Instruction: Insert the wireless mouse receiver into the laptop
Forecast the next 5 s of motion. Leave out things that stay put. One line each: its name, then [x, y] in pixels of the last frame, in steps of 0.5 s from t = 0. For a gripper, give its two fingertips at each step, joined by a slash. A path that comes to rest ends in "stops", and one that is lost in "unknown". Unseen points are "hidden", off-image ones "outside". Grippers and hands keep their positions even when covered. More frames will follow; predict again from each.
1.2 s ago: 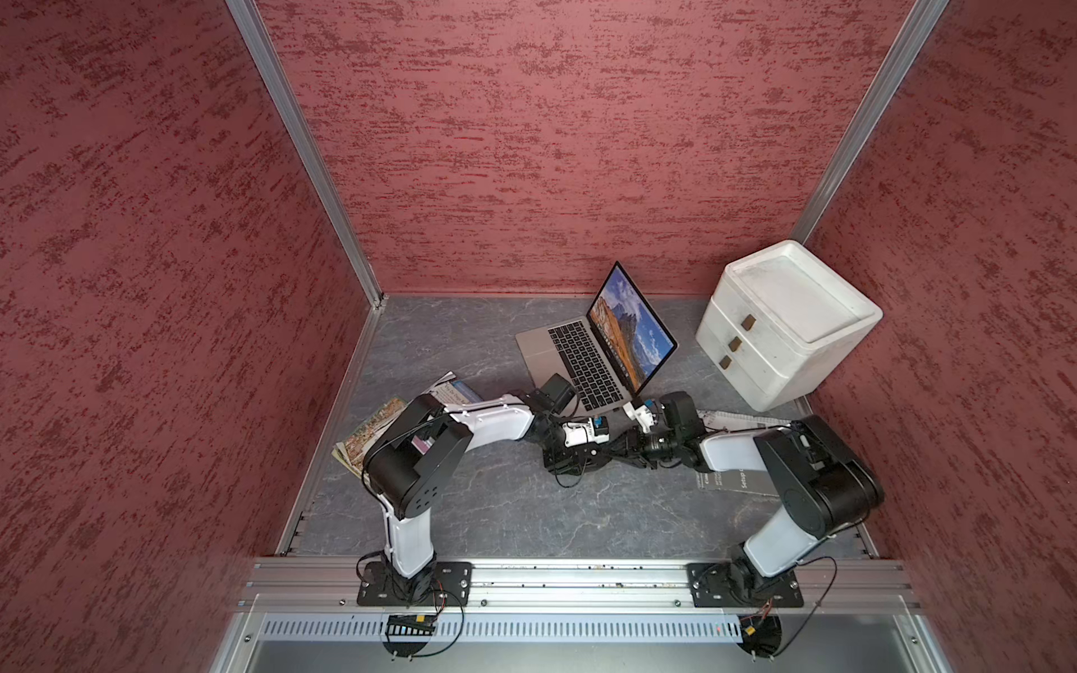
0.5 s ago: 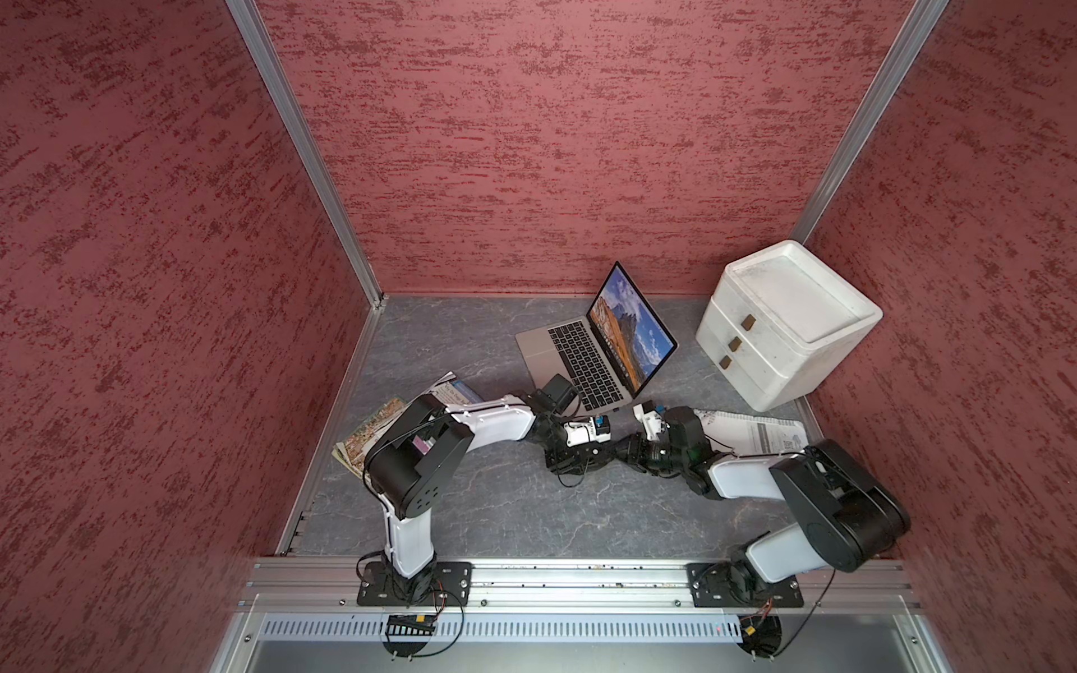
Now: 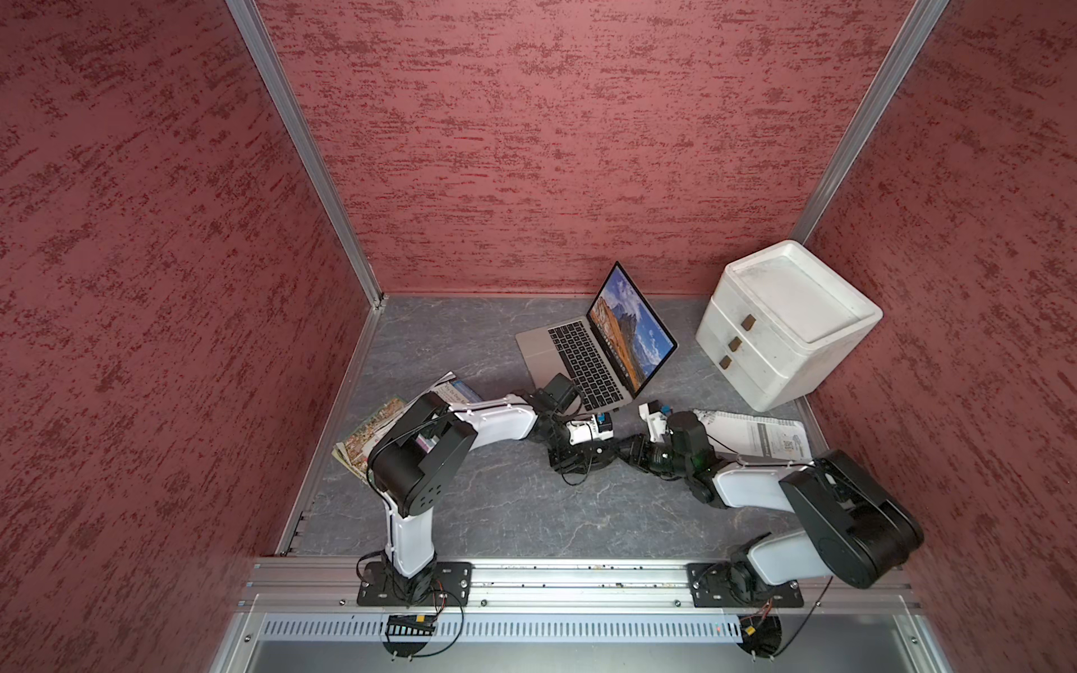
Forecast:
robot's left gripper: [582, 450]/[586, 472] [583, 450]/[589, 471] [584, 451]/[589, 472] [584, 451]/[589, 472] [584, 451]/[589, 472] [585, 451]/[590, 473] [587, 453]/[591, 475] [587, 453]/[591, 475] [586, 453]/[591, 475] [593, 450]/[598, 474] [581, 428]/[596, 465]

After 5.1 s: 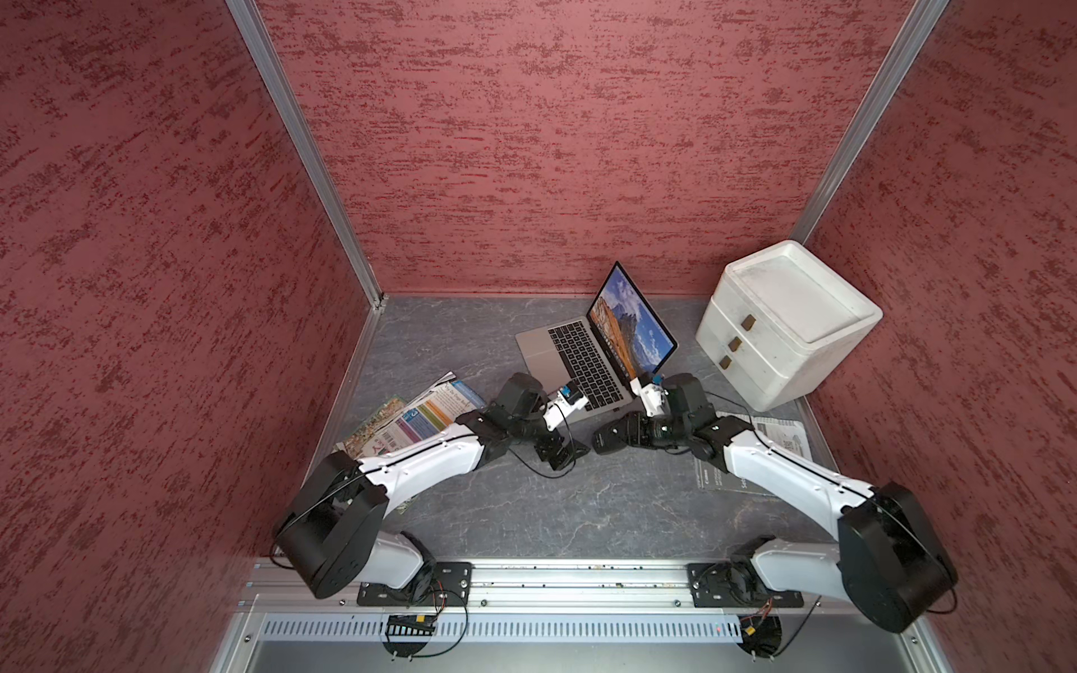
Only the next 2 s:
black wireless mouse: [609, 437] hidden hidden [591, 456] [591, 456]
robot's left gripper: [567, 416]/[588, 450] [484, 392]/[517, 390] [460, 392]/[497, 386] [402, 397]/[442, 386] [420, 377]/[459, 375]
robot's right gripper: [608, 431]/[617, 433] [618, 432]/[630, 425] [561, 459]/[590, 437] [681, 400]/[723, 406] [682, 396]/[719, 397]

